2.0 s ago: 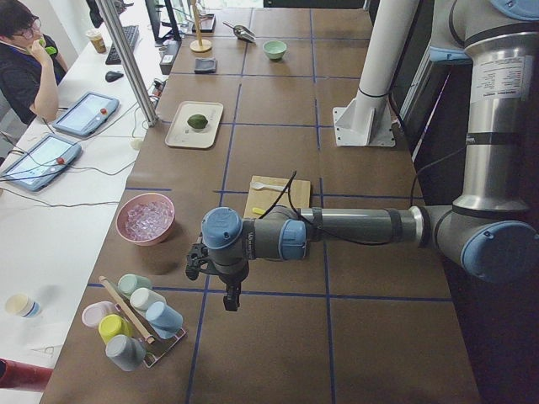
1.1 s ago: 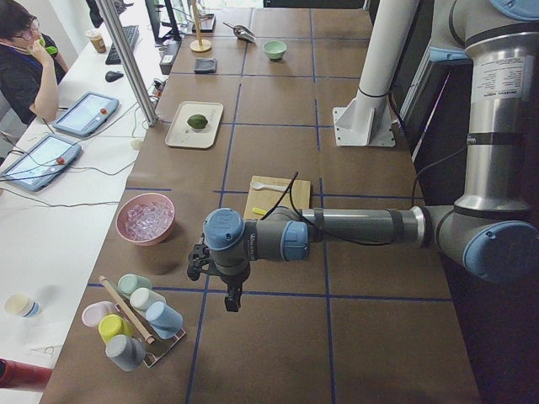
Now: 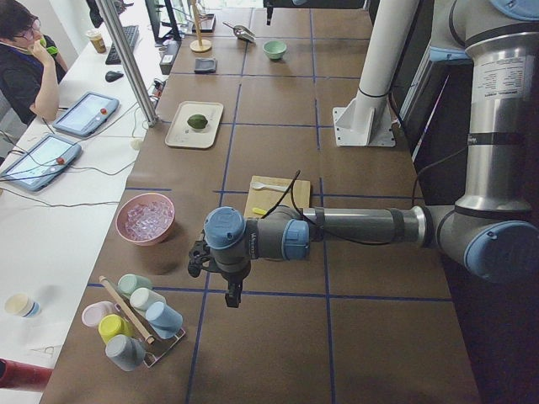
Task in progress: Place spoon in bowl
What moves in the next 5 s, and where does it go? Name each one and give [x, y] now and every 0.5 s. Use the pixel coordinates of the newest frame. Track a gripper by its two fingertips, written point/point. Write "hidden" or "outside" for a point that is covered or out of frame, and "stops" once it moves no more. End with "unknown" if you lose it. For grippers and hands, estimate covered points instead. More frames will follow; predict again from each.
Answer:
green bowl: [275, 50] [275, 50] [275, 50] [274, 48] [271, 47] [262, 57] [261, 74] [272, 100] [275, 109] [274, 113] [274, 116]
robot's right gripper: [269, 24]/[270, 19] [274, 40]/[275, 33] [275, 45]/[275, 39] [274, 45]/[274, 45] [272, 37]/[272, 37] [259, 49]/[259, 49] [265, 71]/[265, 71] [277, 99]/[277, 98] [275, 107]/[275, 107] stops

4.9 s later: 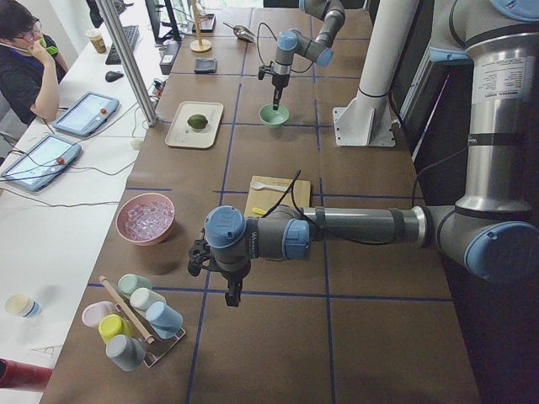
robot's left gripper: [237, 300]/[243, 269] [237, 300]/[243, 269] [235, 295]/[241, 265] [235, 232]/[241, 206] [259, 176]/[260, 156] [264, 181]/[265, 162] [267, 193]/[268, 176] [269, 196]/[270, 180] [270, 196]/[271, 181] [271, 194]/[272, 182] [272, 189]/[272, 186]
robot's right gripper: [276, 109]/[276, 109] [276, 111]/[277, 107] [275, 108]/[277, 99] [268, 88]/[271, 79] [263, 59]/[263, 49] [259, 28]/[258, 20] [262, 19]/[260, 11] stops

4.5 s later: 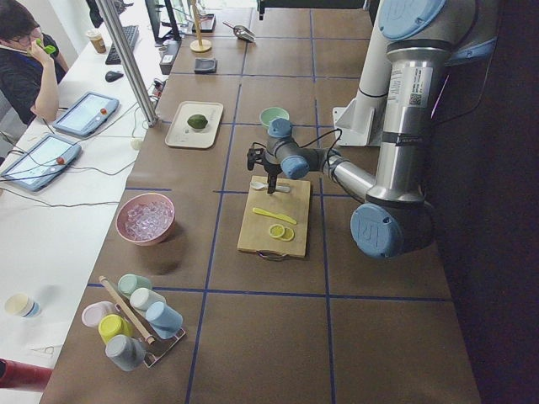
white spoon: [269, 187] [270, 186] [277, 166] [281, 143] [281, 120] [281, 106] [283, 116] stops
robot's left gripper: [271, 194]/[272, 182] [272, 189]/[272, 186] [282, 175]/[282, 172] [282, 135]/[282, 132] [282, 108]/[282, 105] [283, 108]/[282, 106] [284, 112]/[283, 107] [286, 114]/[284, 100] [275, 123]/[277, 108] [250, 157]/[257, 139] [229, 206]/[240, 184]
robot's right gripper: [262, 19]/[260, 11] [261, 20]/[259, 11] [261, 20]/[259, 11] [261, 20]/[260, 11] [262, 20]/[260, 11] [262, 20]/[260, 11] [262, 20]/[260, 11] [262, 20]/[260, 11] [263, 17]/[261, 9] [268, 8]/[266, 1] [275, 3]/outside

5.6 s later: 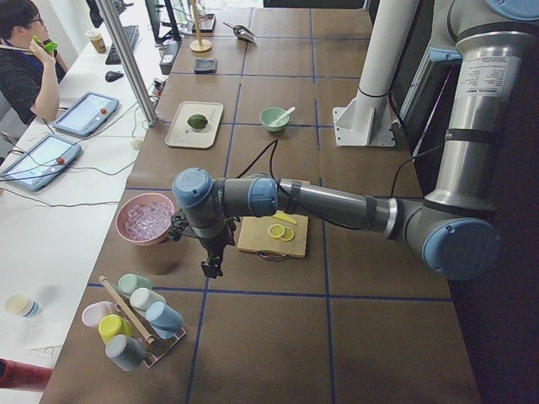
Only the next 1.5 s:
robot's left gripper: [220, 272]/[232, 245] [225, 307]/[237, 276] stops

